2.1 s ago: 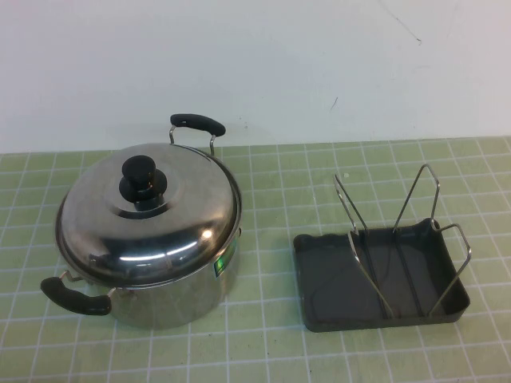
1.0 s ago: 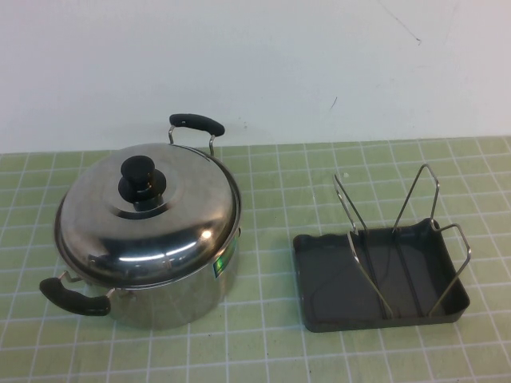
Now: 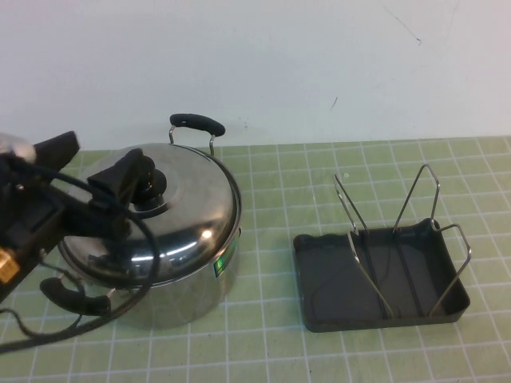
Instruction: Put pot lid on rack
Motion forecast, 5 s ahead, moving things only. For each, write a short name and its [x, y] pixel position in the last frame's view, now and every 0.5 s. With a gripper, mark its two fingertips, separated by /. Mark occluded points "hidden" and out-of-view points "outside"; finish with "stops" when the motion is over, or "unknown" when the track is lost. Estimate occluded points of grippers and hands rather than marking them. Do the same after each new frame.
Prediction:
steel pot lid with black knob: [148, 214] [148, 194] [147, 173] [188, 183] [289, 239] [348, 249] [393, 240] [431, 161] [443, 141] [415, 125] [399, 139]
robot's left gripper: [90, 137]/[143, 149] [139, 148]/[181, 157] [156, 138]/[177, 144] [167, 80]/[184, 86] [285, 143]/[301, 154] [354, 157]/[373, 165] [370, 150]/[388, 158] [365, 134]/[391, 146] [307, 115]/[325, 125] [319, 174]/[319, 174] [322, 188]/[322, 189]
robot's right gripper: outside outside outside outside outside [507, 322]/[506, 326] [435, 213]/[441, 220] [427, 133]/[429, 133] [427, 116]/[428, 116] [392, 87]/[393, 87] [382, 79]/[383, 80]

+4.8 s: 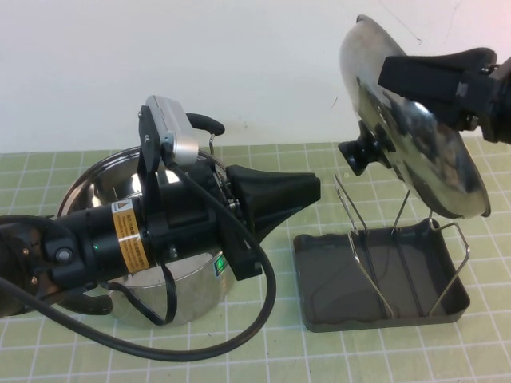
steel pot lid with black knob: [414, 119] [377, 170] [378, 180] [366, 192] [382, 204] [397, 215] stops
robot's left gripper: [322, 186]/[322, 187] [322, 189]/[323, 189] [325, 197]/[325, 198] [263, 160]/[263, 160] [146, 146]/[147, 146] [14, 129]/[14, 129] outside [79, 343]/[79, 343] [91, 362]/[91, 362] stops
robot's right gripper: [389, 72]/[391, 73] [343, 121]/[345, 122] [339, 133]/[344, 134] [334, 133]/[343, 133] [336, 133]/[346, 133] [509, 26]/[509, 25] outside outside outside outside outside

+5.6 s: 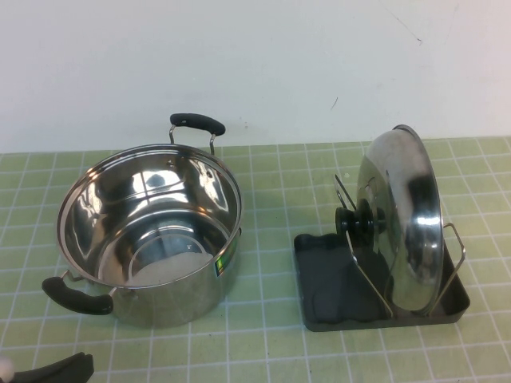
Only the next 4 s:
robot's left gripper: [90, 362]/[90, 362] [90, 362]/[90, 362] [90, 362]/[90, 362] [90, 362]/[90, 362] [88, 361]/[88, 361] outside outside outside outside

